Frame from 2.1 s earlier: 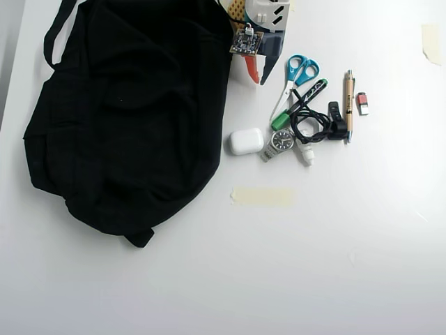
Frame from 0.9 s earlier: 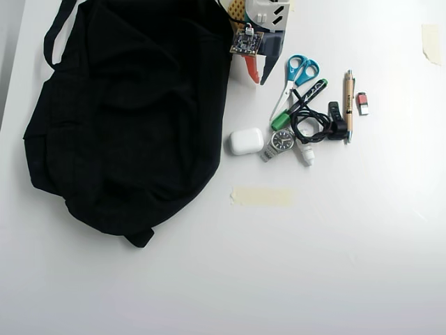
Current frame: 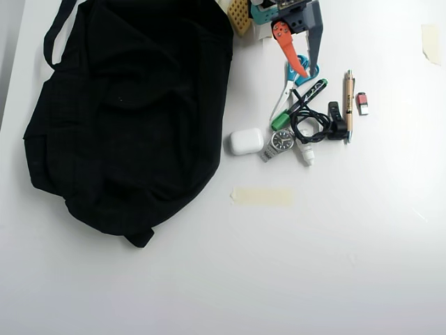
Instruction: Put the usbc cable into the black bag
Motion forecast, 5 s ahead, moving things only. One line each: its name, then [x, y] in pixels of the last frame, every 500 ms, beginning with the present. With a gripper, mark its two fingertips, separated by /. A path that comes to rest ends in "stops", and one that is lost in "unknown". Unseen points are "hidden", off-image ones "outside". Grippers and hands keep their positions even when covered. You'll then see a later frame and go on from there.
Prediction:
coiled black USB-C cable: [309, 123] [309, 123] [309, 123] [309, 123] [309, 123] [309, 123] [309, 123] [309, 123] [309, 123] [312, 126] [315, 130]
orange and grey gripper: [306, 77]/[311, 77] [299, 88]/[309, 87] [293, 98]/[306, 98] [287, 107]/[304, 107] [284, 110]/[306, 111] [279, 112]/[307, 114] [268, 110]/[307, 114] [272, 110]/[309, 115] [270, 112]/[308, 122] [275, 126]/[313, 129] [284, 135]/[316, 137]

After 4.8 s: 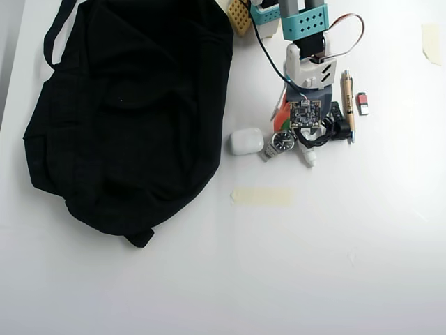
coiled black USB-C cable: [314, 128] [318, 132] [323, 137] [315, 127] [295, 115] [262, 94] [220, 67] [166, 57] [125, 93] [114, 116] [114, 116]
blue-handled scissors: [295, 80] [295, 80] [295, 80] [295, 80] [295, 80] [289, 73] [286, 68] stops
green-capped marker: [302, 104] [306, 102] [305, 100] [305, 100] [303, 97] [293, 89] [282, 84] [278, 82] stops
orange and grey gripper: [277, 133]/[315, 135] [295, 139]/[316, 139] [309, 142]/[316, 140] [302, 128]/[308, 127] [283, 111]/[290, 111] [251, 87]/[257, 91] [211, 54]/[218, 62] [162, 42]/[168, 52] [143, 60]/[155, 76] [175, 77]/[189, 92] [226, 87]/[235, 94]

